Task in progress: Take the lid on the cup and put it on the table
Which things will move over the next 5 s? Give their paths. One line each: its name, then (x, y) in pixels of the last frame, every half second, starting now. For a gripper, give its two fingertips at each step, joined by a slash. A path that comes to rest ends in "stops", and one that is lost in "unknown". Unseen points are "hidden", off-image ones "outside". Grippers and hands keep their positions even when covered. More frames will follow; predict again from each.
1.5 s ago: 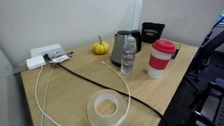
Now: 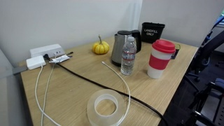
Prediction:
gripper: outside (208, 3)/outside (207, 3)/outside (205, 2)/outside outside outside outside outside outside stops

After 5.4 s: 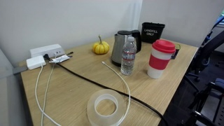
gripper: outside outside (190, 12)/(196, 9) (184, 28)/(186, 30) (177, 37)/(176, 42) (171, 41)/(168, 46) (170, 42)/(167, 48) (167, 42)/(164, 47) (167, 42)/(164, 47) (168, 41)/(165, 45) (170, 39)/(168, 42)

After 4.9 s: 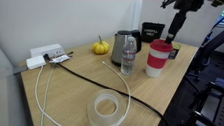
red cup lid: (161, 45) (161, 45) (161, 45) (161, 45) (160, 45) (160, 44) (162, 39) (166, 37) (171, 43) (177, 48) (179, 57)
gripper: (170, 40)/(168, 43) (171, 36)/(168, 39) (170, 38)/(168, 42) (166, 42)/(164, 48) (164, 43)/(162, 48) (164, 42)/(162, 48) (167, 38)/(164, 42) (171, 29)/(167, 31) (183, 31)/(175, 33) (188, 45)/(178, 48) (186, 55)/(176, 58)

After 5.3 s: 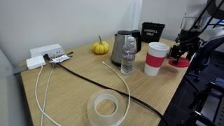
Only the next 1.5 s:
red cup lid: (179, 62) (180, 67) (176, 68) (175, 68)
gripper: (187, 60)/(176, 64) (187, 65)/(176, 69) (185, 62)/(172, 65) (183, 52)/(170, 54)

